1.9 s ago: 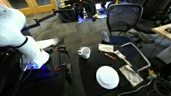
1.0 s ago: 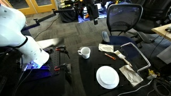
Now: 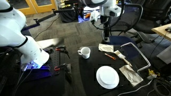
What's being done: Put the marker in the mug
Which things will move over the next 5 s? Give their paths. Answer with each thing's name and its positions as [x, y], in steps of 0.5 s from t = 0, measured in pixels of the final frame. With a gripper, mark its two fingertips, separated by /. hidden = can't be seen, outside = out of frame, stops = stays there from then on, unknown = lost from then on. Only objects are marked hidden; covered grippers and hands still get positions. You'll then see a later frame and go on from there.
gripper: [106, 40]/[105, 33] [110, 45]/[111, 38] [110, 45]/[112, 38] [108, 51]/[110, 44] [108, 56]/[111, 49] [109, 57]/[112, 51] [111, 59]/[114, 52] [111, 60]/[114, 54] [112, 61]/[114, 55] [113, 59]/[114, 58] [113, 58]/[114, 57]

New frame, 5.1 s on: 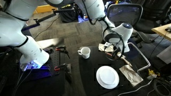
orange marker: [111, 55] [108, 50] [104, 46] [100, 43] [96, 43] [96, 43] [96, 42] [97, 42] [98, 42] [94, 39] [90, 39]
gripper: [114, 58]/[114, 57] [112, 52]/[113, 51] [109, 47]/[109, 46] [104, 43]/[104, 42] [101, 44]/[100, 43] [101, 44]/[100, 42] [103, 42]/[101, 40] [101, 39]/[100, 38] [101, 39]/[99, 38] [96, 36]/[94, 35] [91, 34]/[89, 34]

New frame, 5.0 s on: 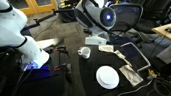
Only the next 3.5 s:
orange marker: [90, 39] [88, 42] [85, 46] hidden hidden hidden hidden [85, 50]
gripper: [91, 34]/[89, 34] [88, 34]/[86, 34] [86, 37]/[84, 37] [86, 41]/[84, 41] [86, 43]/[84, 43] [89, 43]/[83, 44] [91, 40]/[82, 41] [91, 34]/[82, 36]

